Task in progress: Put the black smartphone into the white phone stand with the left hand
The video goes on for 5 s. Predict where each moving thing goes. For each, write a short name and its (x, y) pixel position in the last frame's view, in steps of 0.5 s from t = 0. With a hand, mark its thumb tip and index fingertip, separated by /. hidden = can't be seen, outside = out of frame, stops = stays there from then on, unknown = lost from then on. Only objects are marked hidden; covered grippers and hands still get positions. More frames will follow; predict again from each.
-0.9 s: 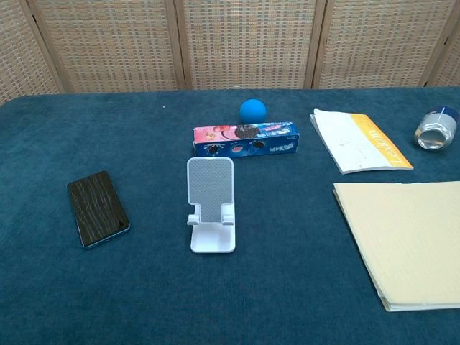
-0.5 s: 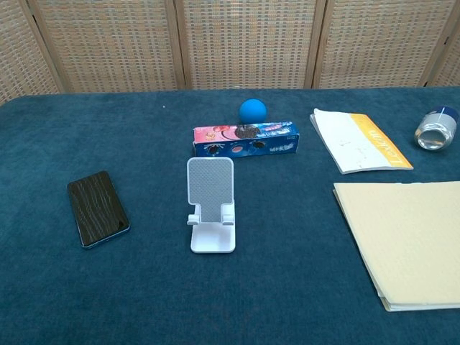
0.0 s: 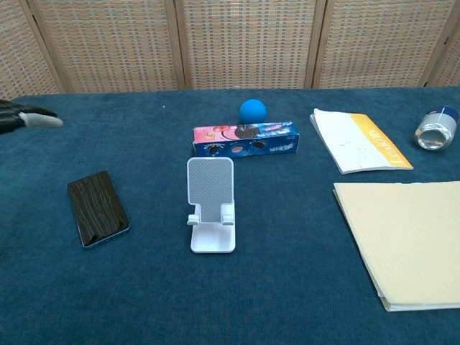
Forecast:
black smartphone: (98, 209) (98, 209) (98, 209) (98, 209) (97, 209) (94, 197) (113, 132) (156, 92) (208, 130) (209, 147) (207, 149)
silver five-fingered robot hand: (0, 172)/(62, 124) (40, 211)/(101, 173) (55, 219)/(119, 189) (64, 227)/(130, 202) (68, 228)/(132, 206) (71, 215)/(125, 196) (92, 152)/(148, 138) (133, 116)/(197, 111) (183, 156)/(244, 154) (183, 174)/(242, 175) (183, 178)/(241, 178)

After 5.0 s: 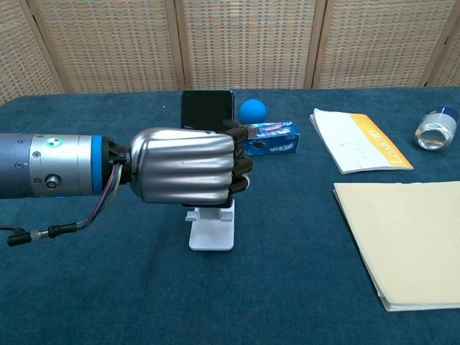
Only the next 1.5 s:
black smartphone: (207, 149) (210, 163) stops
silver five-fingered robot hand: (183, 178)/(241, 178) (184, 191)/(252, 192) (157, 168)/(254, 148) (90, 97)/(162, 0)

